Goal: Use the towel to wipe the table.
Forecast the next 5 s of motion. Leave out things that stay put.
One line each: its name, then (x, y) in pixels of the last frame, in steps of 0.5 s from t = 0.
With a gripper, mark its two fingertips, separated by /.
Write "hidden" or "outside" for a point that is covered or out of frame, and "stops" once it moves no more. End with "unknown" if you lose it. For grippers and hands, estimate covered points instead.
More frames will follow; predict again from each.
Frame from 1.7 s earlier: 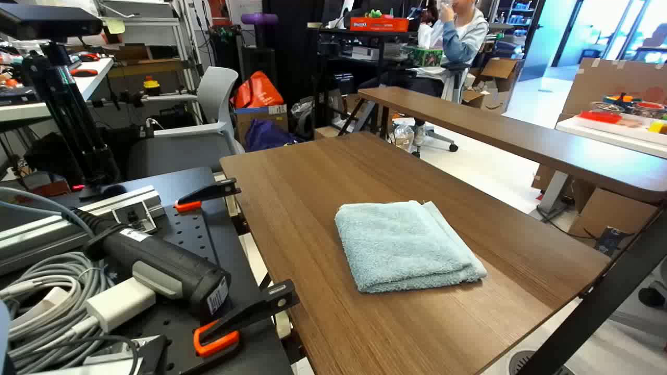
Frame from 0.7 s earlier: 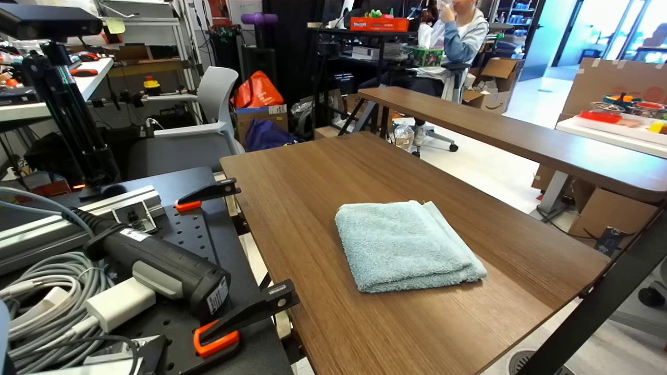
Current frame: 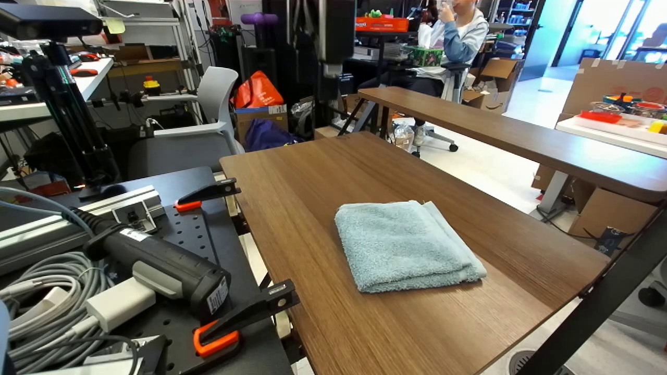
light blue folded towel: (406, 245) (406, 245) (406, 245) (406, 245) (407, 244) (401, 232) (367, 207) (322, 190) (312, 180) (322, 180) (322, 180)
gripper: (328, 98)/(307, 83) (360, 175)/(335, 151) (359, 175)/(335, 151) (385, 218)/(363, 187) (401, 263)/(381, 226) (397, 261)/(382, 225) (362, 233)/(345, 203) (320, 211)/(298, 192) (319, 194)/(297, 177) (344, 183)/(321, 161) (341, 184)/(319, 163)

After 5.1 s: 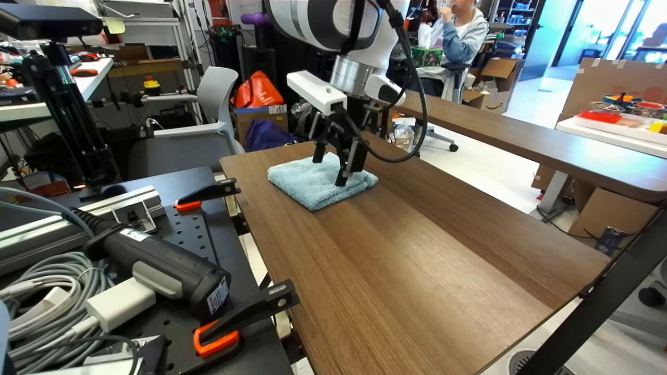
light blue folded towel: (322, 180) (321, 167) (343, 161) (360, 174) (374, 194) (389, 214) (392, 221) (437, 251) (474, 255) (468, 267) (431, 293)
gripper: (339, 185)/(318, 164) (334, 177)/(317, 160) (349, 175)/(338, 161) (386, 189)/(375, 172) (415, 217)/(405, 195) (407, 245)/(392, 215) (393, 245)/(379, 215) (435, 285)/(420, 245) (478, 297)/(467, 252) (474, 295)/(453, 253) (458, 352)/(418, 298)

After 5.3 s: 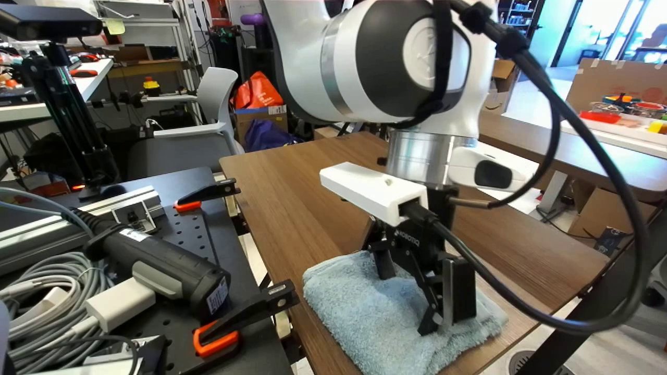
light blue folded towel: (399, 311) (338, 241) (291, 186) (289, 171) (327, 177) (353, 178) (354, 171) (357, 165) (364, 162) (372, 160) (391, 175)
gripper: (427, 342)/(381, 297) (363, 244)/(326, 229) (306, 188)/(278, 183) (298, 169)/(272, 164) (343, 184)/(316, 169) (375, 196)/(352, 172) (375, 195)/(352, 172) (370, 174)/(349, 154) (365, 155)/(347, 137) (382, 165)/(366, 144) (416, 185)/(398, 159)

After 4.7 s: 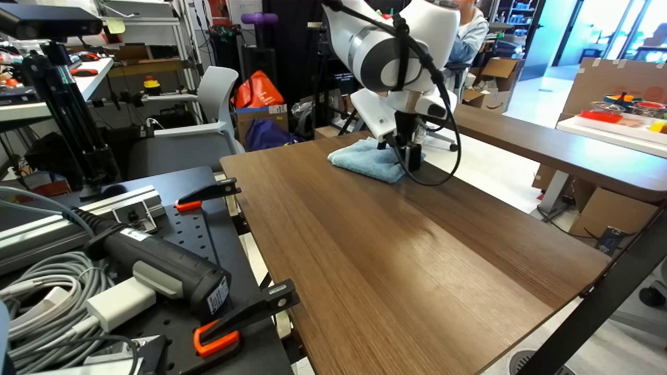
light blue folded towel: (375, 158) (406, 190) (434, 215) (459, 229) (483, 243) (527, 274) (511, 278) (418, 289) (376, 257) (350, 213) (366, 196)
gripper: (398, 174)/(381, 151) (428, 197)/(408, 170) (438, 242)/(417, 208) (435, 246)/(415, 210) (460, 258)/(444, 221) (548, 316)/(530, 264) (525, 316)/(502, 264) (426, 316)/(399, 267) (385, 275)/(355, 239) (349, 222)/(323, 199) (388, 207)/(363, 184)

